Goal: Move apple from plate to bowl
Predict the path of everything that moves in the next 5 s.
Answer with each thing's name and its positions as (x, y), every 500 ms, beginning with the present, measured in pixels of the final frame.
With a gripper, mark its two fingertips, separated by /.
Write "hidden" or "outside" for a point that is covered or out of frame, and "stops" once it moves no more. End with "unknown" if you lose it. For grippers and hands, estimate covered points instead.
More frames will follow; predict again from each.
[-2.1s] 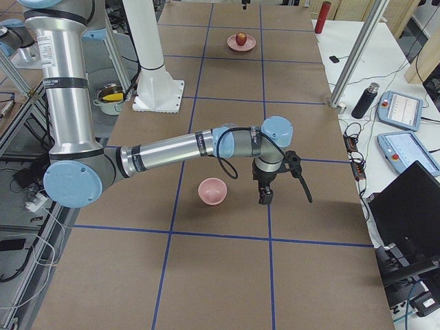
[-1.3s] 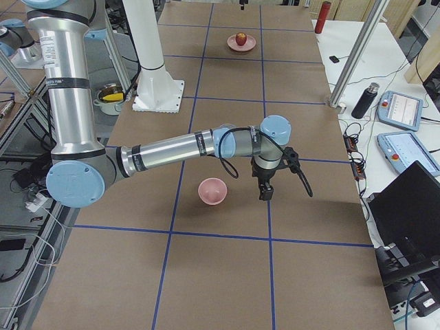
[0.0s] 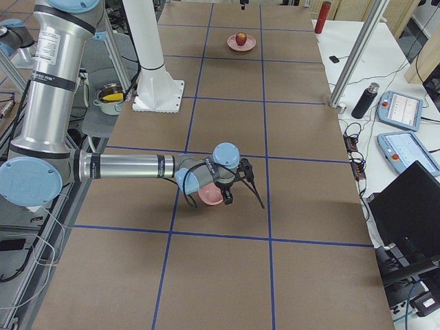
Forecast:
pink bowl: (212, 191) (212, 190) (212, 189) (222, 171) (243, 132) (260, 100) (258, 97) (257, 95) (257, 96) (257, 96) hidden
left gripper: (228, 204)/(230, 201) (224, 205)/(227, 202) (221, 206)/(223, 203) (227, 187)/(230, 185) (246, 146)/(250, 143) (261, 110)/(265, 108) (258, 104)/(261, 102) (257, 103)/(259, 100) (256, 107)/(258, 104) (254, 110)/(256, 108) (254, 120)/(256, 118)
right gripper: (243, 10)/(243, 9) (243, 10)/(244, 9) (243, 10)/(244, 9) (244, 10)/(244, 9) (244, 11)/(245, 9) (245, 11)/(245, 10) (245, 13)/(245, 12) (244, 22)/(245, 20) (243, 33)/(244, 30) (243, 38)/(243, 35) (241, 40)/(242, 36)

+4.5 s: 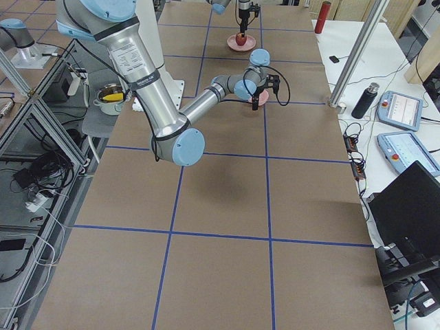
red apple: (241, 39) (241, 39) (241, 40) (243, 41) (247, 47) (251, 63) (255, 79) (254, 88) (254, 93) (255, 94) (257, 96)
left gripper: (254, 110)/(256, 108) (254, 120)/(256, 118) (254, 130)/(256, 128) (252, 152)/(254, 150) (248, 180)/(251, 178) (242, 194)/(245, 192) (237, 209)/(239, 206) (235, 212)/(238, 210) stops
right gripper: (243, 39)/(243, 35) (241, 40)/(242, 36) (240, 41)/(241, 37) (241, 43)/(242, 39) (246, 49)/(247, 45) (251, 66)/(251, 61) (256, 82)/(256, 77) (256, 91)/(256, 86) (256, 96)/(256, 90) stops

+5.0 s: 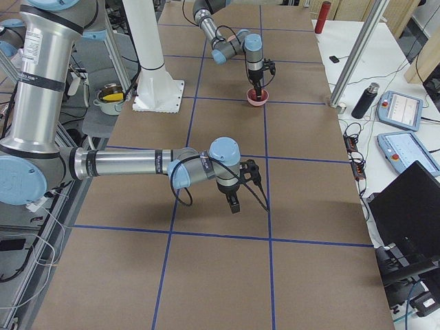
left gripper: (234, 213)/(237, 210) (234, 214)/(237, 211) (234, 215)/(237, 212) (237, 213)/(239, 211) (240, 211)/(243, 208) (246, 204)/(248, 202) stops
right gripper: (258, 98)/(258, 93) (258, 95)/(258, 89) (257, 91)/(257, 86) (255, 66)/(255, 62) (252, 32)/(252, 29) (251, 13)/(251, 10) (251, 6)/(251, 4) stops

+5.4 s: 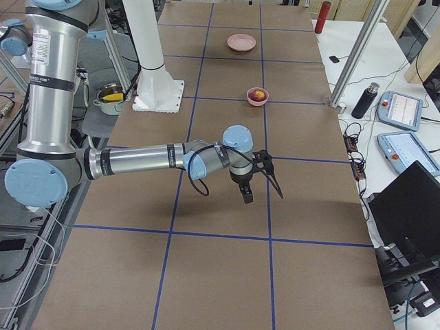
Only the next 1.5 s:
left gripper: (247, 204)/(250, 201) (248, 200)/(251, 197) (248, 196)/(251, 194) (248, 195)/(251, 192)

